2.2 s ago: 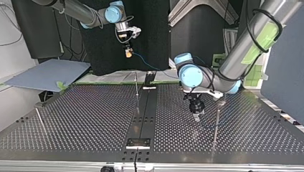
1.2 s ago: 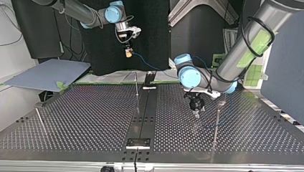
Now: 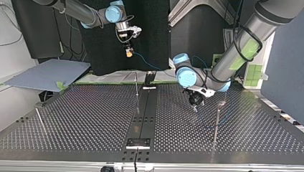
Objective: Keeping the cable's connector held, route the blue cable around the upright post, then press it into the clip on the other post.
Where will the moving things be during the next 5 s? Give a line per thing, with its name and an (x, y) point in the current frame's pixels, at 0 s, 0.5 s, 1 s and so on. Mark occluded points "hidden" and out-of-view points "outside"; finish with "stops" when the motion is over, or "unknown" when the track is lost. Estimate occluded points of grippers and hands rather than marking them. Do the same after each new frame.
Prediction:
robot's left gripper: (198, 107) (198, 107) (195, 101) (196, 99) (192, 93) (185, 87) (181, 79) (175, 76) (169, 75) (164, 74) (159, 72)

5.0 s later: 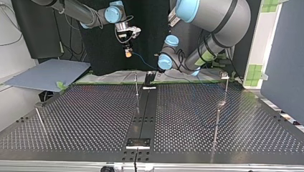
robot's left gripper: (159, 72) (153, 70) (150, 69) (148, 70) (148, 69) (142, 67) (142, 67) (142, 67) (143, 68) (144, 67) (145, 72)
robot's right gripper: (129, 53) (129, 53) (129, 54) (128, 55) (129, 55) (129, 55) (129, 55) (129, 55) (129, 55) (125, 56) (120, 61)

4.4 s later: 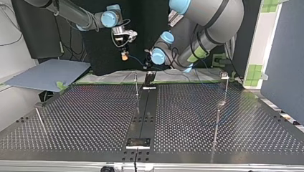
thin blue cable with connector: (193, 90) (192, 90) (192, 89) (190, 89) (188, 89) (186, 89) (186, 89) (184, 89) (183, 89) stops
robot's left gripper: (144, 67) (144, 71) (144, 73) (145, 74) (143, 74) (145, 73) (146, 75) (145, 76) (145, 76) (145, 77) (143, 82)
robot's right gripper: (126, 56) (121, 60) (118, 63) (115, 64) (113, 65) (113, 64) (111, 66) (110, 67) (108, 68) (107, 69) (106, 72)

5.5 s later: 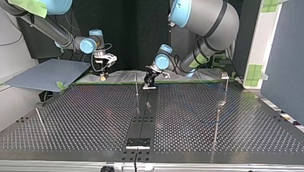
robot's left gripper: (145, 86) (143, 84) (143, 85) (143, 84) (144, 83) (144, 81) (145, 79) (147, 79) (147, 78) (144, 80) (145, 77)
robot's right gripper: (105, 77) (104, 78) (105, 76) (106, 75) (107, 75) (107, 73) (109, 73) (113, 73) stops

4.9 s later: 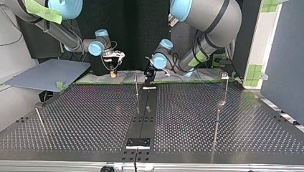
thin blue cable with connector: (184, 89) (184, 89) (183, 90) (183, 91) (183, 91) (183, 89) (181, 84) (164, 61) stops
robot's left gripper: (145, 78) (144, 78) (143, 80) (144, 84) (145, 83) (150, 79) (151, 63) (141, 63) (138, 64) (141, 65) (142, 69)

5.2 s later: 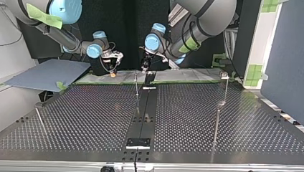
robot's left gripper: (142, 69) (146, 67) (145, 60) (148, 62) (148, 65) (143, 64) (144, 66) (142, 66) (141, 66) (144, 67) (147, 68)
robot's right gripper: (113, 73) (113, 71) (114, 71) (119, 70) (121, 71) (122, 72) (122, 72) stops

